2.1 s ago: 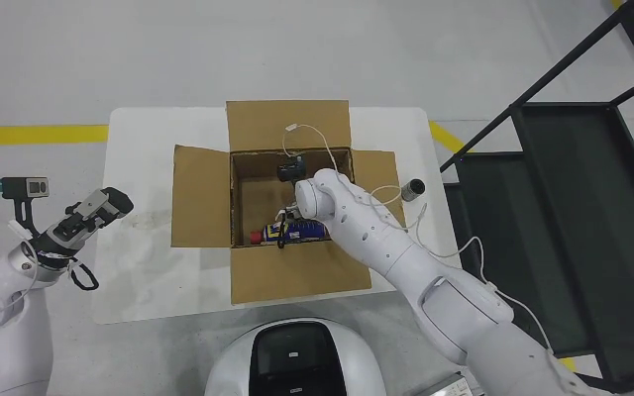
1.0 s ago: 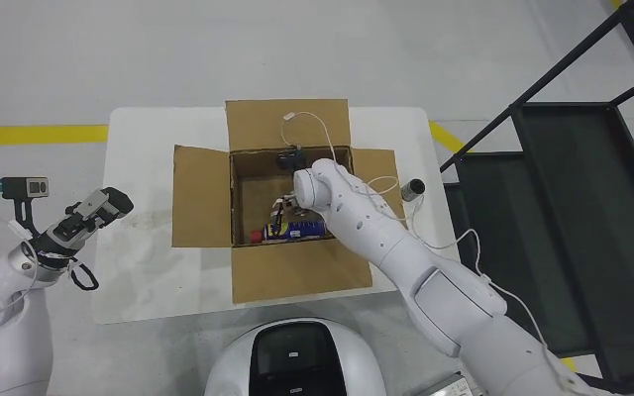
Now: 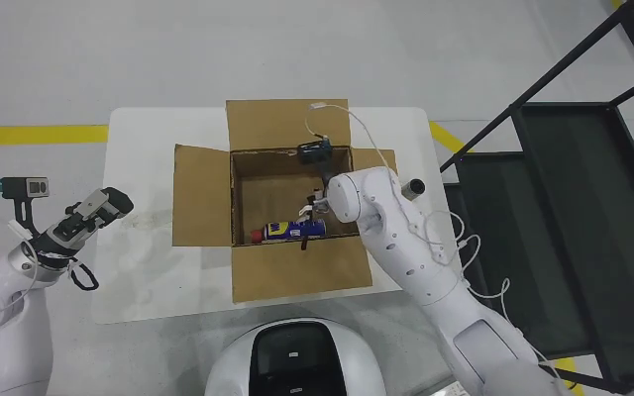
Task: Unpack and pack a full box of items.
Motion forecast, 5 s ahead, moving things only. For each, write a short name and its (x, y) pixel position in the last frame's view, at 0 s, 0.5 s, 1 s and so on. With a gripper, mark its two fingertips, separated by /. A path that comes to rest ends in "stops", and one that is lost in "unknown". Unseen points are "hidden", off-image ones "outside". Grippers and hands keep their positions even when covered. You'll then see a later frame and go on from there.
robot's right gripper: (314, 198)/(318, 197) (318, 198)/(323, 197) (318, 198)/(323, 197) (319, 196)/(324, 195) (382, 192)/(387, 192) (418, 220)/(422, 222) (415, 215)/(419, 217) (413, 210)/(421, 215) (420, 192)/(459, 220) (400, 169)/(453, 177) (347, 184)/(397, 163)

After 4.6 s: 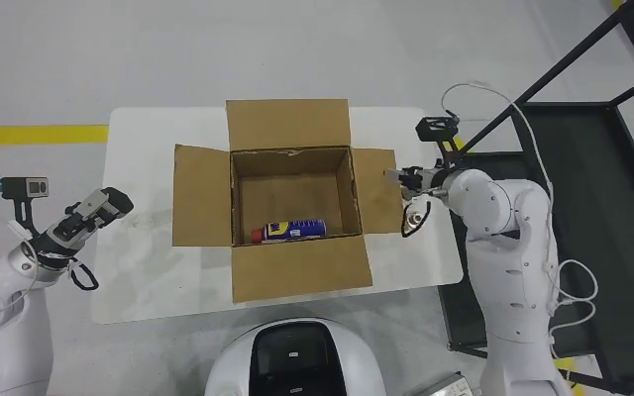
robot's right gripper: (381, 173)/(435, 169) (347, 184)/(398, 163) (313, 185)/(353, 144) (289, 225)/(308, 174) (281, 237)/(296, 187) (275, 238)/(293, 192) (271, 232)/(290, 187) (269, 233)/(285, 185) (278, 235)/(285, 185) (284, 250)/(290, 201) (288, 249)/(293, 206)

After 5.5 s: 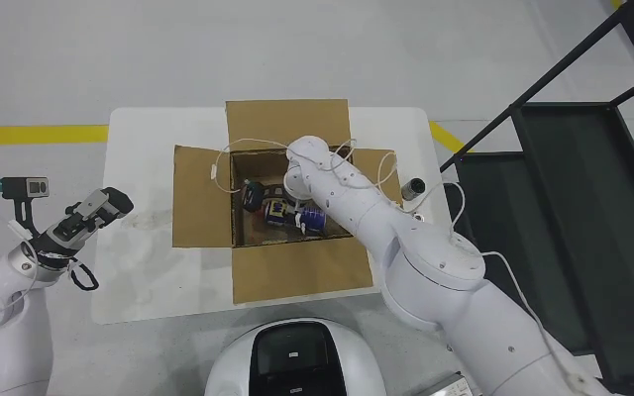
blue WD-40 spray can with red cap: (290, 215) (294, 197) (287, 195) (287, 191) (290, 189) (291, 187) (348, 182) (382, 181) (397, 182) (433, 195) (450, 212)
robot's right gripper: (287, 227)/(290, 210) (289, 208)/(293, 192) (283, 206)/(285, 190) (281, 203)/(281, 184) (290, 204)/(290, 183) (289, 205)/(288, 183) (347, 196)/(351, 172) (378, 199)/(386, 176) (378, 198)/(387, 175) (434, 210)/(447, 193) (441, 220)/(455, 210)

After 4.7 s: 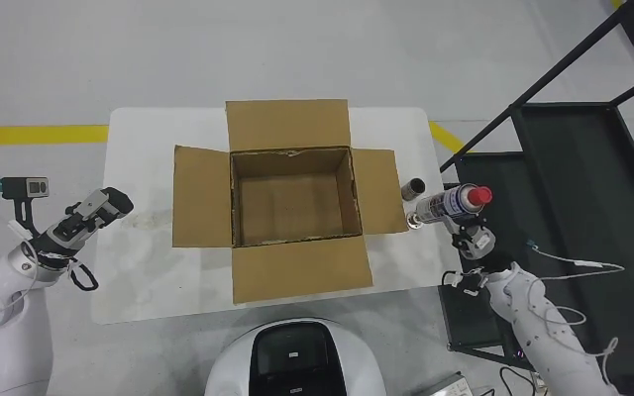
blue WD-40 spray can with red cap: (451, 204) (449, 217) (449, 217) (445, 234) (436, 233) (434, 234) (434, 234) (434, 234) (434, 234) (437, 235) (457, 230)
robot's right gripper: (441, 214)/(455, 200) (439, 223)/(454, 214) (439, 223)/(453, 213) (434, 239)/(449, 230) (427, 239)/(441, 230) (422, 244)/(441, 232) (425, 272)/(460, 246) (424, 253)/(460, 232) (413, 246)/(449, 225) (421, 237)/(438, 226) (440, 238)/(458, 223)

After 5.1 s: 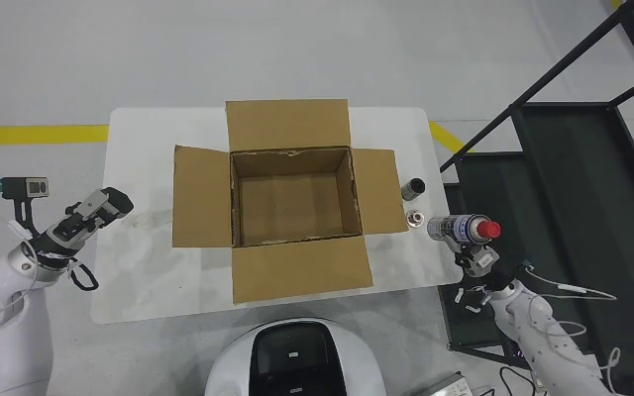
blue WD-40 spray can with red cap: (462, 229) (446, 201) (445, 201) (383, 209) (330, 216) (309, 219) (291, 224) (287, 233) (284, 239) stops
robot's right gripper: (443, 234)/(461, 218) (422, 209)/(443, 191) (422, 208)/(443, 191) (357, 231)/(372, 204) (324, 231)/(333, 204) (315, 227)/(324, 200) (303, 249)/(322, 190) (345, 231)/(375, 173) (412, 217)/(449, 182) (410, 229)/(444, 201) (406, 222)/(428, 207)

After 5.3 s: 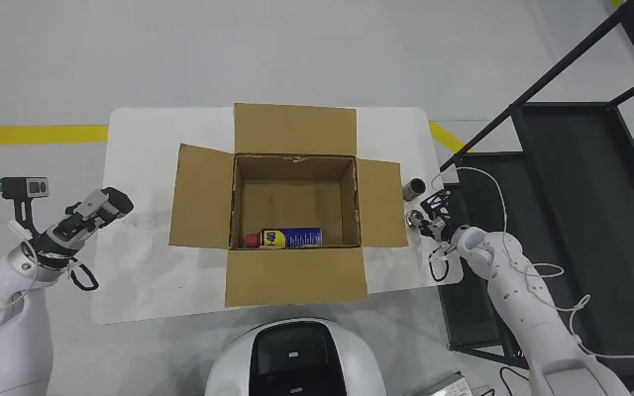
silver flanged metal fitting: (415, 219) (415, 219) (415, 219) (423, 215) (430, 212) (392, 206) (342, 200) (322, 208) (309, 219) stops
robot's right gripper: (406, 221)/(424, 209) (405, 221)/(420, 211) (409, 216)/(414, 213) (413, 212)/(417, 209) (425, 215)/(429, 211) (388, 208)/(392, 201) (330, 210)/(332, 202) (317, 200)/(320, 194) (304, 221)/(322, 178) (370, 203)/(403, 153) (412, 197)/(451, 168)

